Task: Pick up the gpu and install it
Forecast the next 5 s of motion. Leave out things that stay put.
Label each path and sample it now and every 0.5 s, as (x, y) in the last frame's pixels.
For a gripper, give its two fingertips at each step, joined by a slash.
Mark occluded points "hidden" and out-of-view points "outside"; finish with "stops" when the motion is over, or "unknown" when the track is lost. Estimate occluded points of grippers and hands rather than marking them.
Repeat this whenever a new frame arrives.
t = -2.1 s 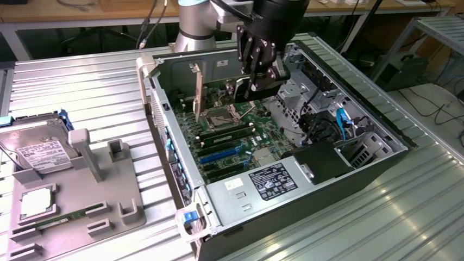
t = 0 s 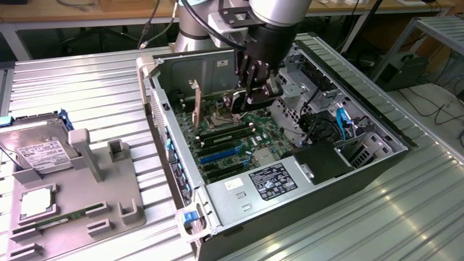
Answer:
graphics card with metal bracket: (239, 99) (238, 101) (237, 103) (237, 105) (236, 108) (236, 110) (235, 111) (234, 114) (233, 118) (231, 122) (230, 125)
gripper: (242, 100)/(246, 107) (241, 103)/(245, 110) (241, 105)/(245, 112) (241, 107)/(244, 114) (240, 109)/(243, 116) (239, 111)/(242, 118) (238, 112)/(241, 119) (237, 114)/(241, 121) (236, 117)/(239, 124) (235, 121)/(238, 128) (233, 124)/(236, 131)

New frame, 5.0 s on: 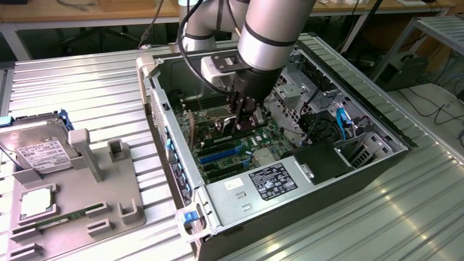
graphics card with metal bracket: (230, 125) (229, 126) (228, 129) (226, 133) (224, 137) (222, 141) (220, 146) stops
gripper: (233, 124)/(236, 131) (232, 125)/(236, 132) (232, 126)/(236, 133) (229, 137)/(232, 144) (224, 143)/(227, 150) stops

